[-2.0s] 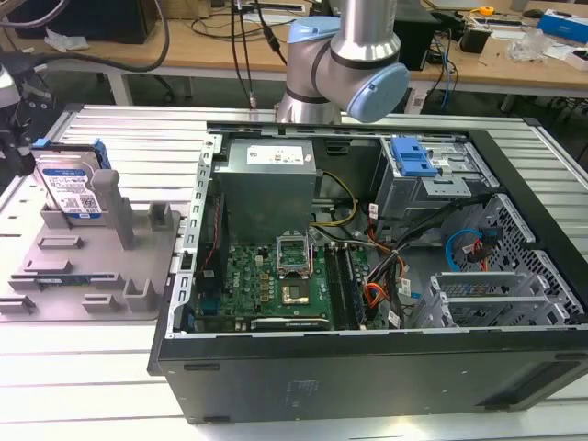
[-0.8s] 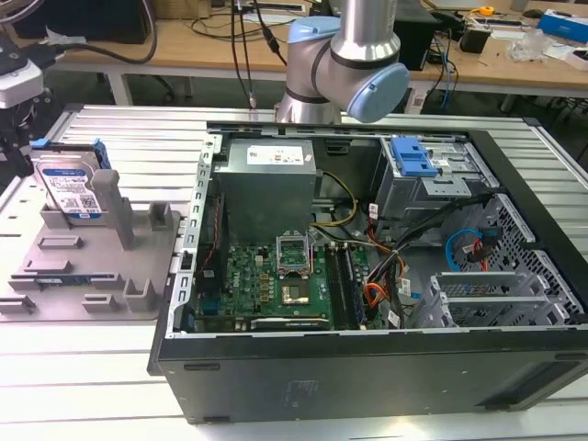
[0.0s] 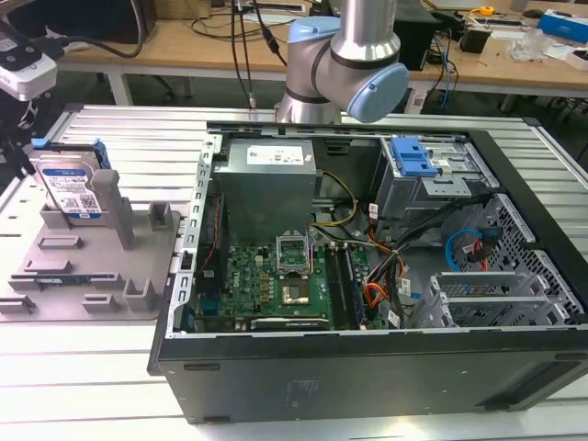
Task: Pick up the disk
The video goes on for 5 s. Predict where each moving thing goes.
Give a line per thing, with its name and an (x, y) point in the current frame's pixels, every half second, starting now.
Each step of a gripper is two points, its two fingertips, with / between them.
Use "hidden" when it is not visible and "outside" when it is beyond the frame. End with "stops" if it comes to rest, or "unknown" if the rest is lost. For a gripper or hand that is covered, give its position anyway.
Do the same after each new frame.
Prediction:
robot gripper: (32, 172)/(19, 176) (39, 167)/(11, 180) (43, 164)/(7, 183) (42, 163)/(9, 185) (41, 162)/(12, 186) (41, 160)/(15, 187) (44, 154)/(19, 181) (49, 145)/(25, 169) (54, 135)/(31, 158) (60, 126)/(37, 147) (51, 121)/(28, 144)

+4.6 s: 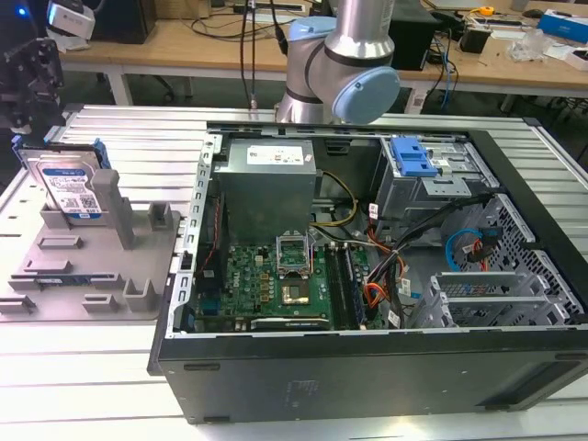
robot gripper: (61, 124)/(39, 144) (49, 120)/(26, 144) (42, 118)/(19, 144) (42, 119)/(19, 146) (42, 121)/(20, 148) (44, 125)/(23, 151) (47, 130)/(27, 154) (49, 134)/(30, 158) (51, 138)/(31, 162) (52, 141)/(33, 165) (53, 144)/(34, 167)

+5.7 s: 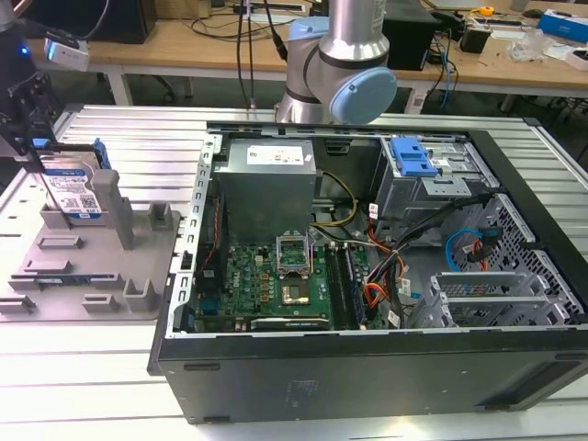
hard disk in blue caddy: (71, 183) (71, 183) (71, 183) (71, 183) (71, 183) (71, 183) (71, 183) (67, 174) (63, 166) (57, 150) (50, 131)
robot gripper: (54, 148)/(36, 171) (54, 150)/(37, 172) (52, 154)/(40, 172) (50, 159)/(43, 171) (50, 159)/(43, 171) (50, 159)/(43, 171) (50, 159)/(43, 171) (45, 150)/(38, 162) (40, 141)/(33, 153) (30, 121)/(23, 133) (19, 99)/(12, 111)

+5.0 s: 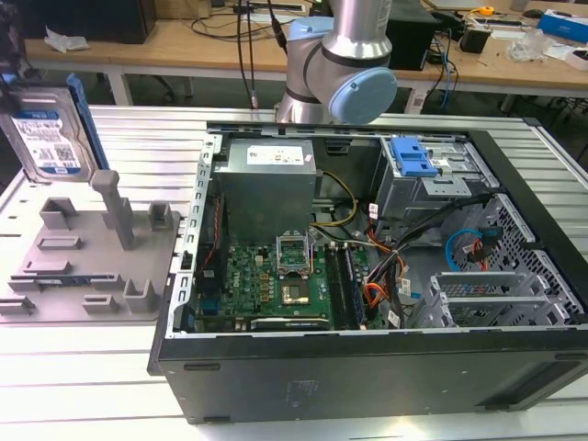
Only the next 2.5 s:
hard disk in blue caddy: (50, 131) (42, 113) (33, 93) (23, 70) (20, 63) (17, 59)
robot gripper: (19, 99)/(12, 111) (9, 77)/(4, 89) (3, 64)/(0, 76) outside outside outside

